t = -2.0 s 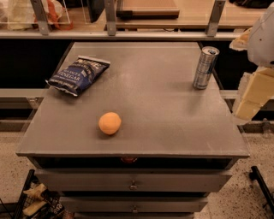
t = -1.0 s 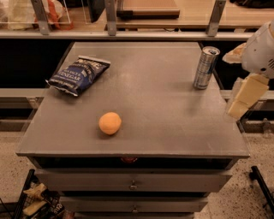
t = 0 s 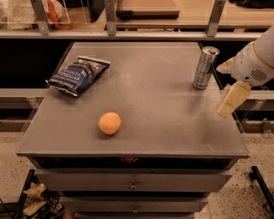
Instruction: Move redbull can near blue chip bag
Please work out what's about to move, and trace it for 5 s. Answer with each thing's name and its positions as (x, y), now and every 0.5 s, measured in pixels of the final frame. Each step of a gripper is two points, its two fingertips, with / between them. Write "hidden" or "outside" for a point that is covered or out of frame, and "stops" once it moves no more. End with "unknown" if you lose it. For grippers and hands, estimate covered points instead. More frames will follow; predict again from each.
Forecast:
Red Bull can: (205, 68) (205, 68) (205, 68) (203, 69) (201, 69) (199, 63) (196, 58) (195, 55) (175, 54) (153, 52) (140, 51)
robot gripper: (218, 115)/(217, 69) (216, 106)/(220, 61) (214, 97)/(224, 53) (204, 89)/(213, 58) (193, 80)/(201, 63) (191, 72)/(199, 57) (189, 65)/(196, 51) (188, 62)/(195, 49) (168, 60)/(176, 48) (147, 58)/(154, 46) (134, 57)/(141, 45)

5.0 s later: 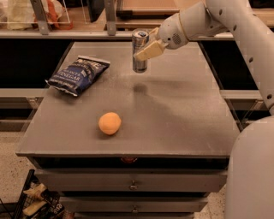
Red Bull can: (140, 51) (127, 53) (113, 57) (100, 61) (92, 64) (87, 67) (83, 71) (82, 74) (81, 76) stops
blue chip bag: (79, 75) (79, 75) (79, 75) (79, 75) (77, 76) (76, 77) (74, 78) stops
robot gripper: (134, 57)/(141, 45) (121, 60)/(127, 47) (107, 63)/(113, 51) (94, 68)/(99, 55) (86, 71)/(91, 58) (82, 73)/(87, 61) (77, 78)/(82, 65) (76, 80)/(81, 67) (75, 82)/(80, 69) (75, 83)/(78, 69) (75, 86)/(77, 69)

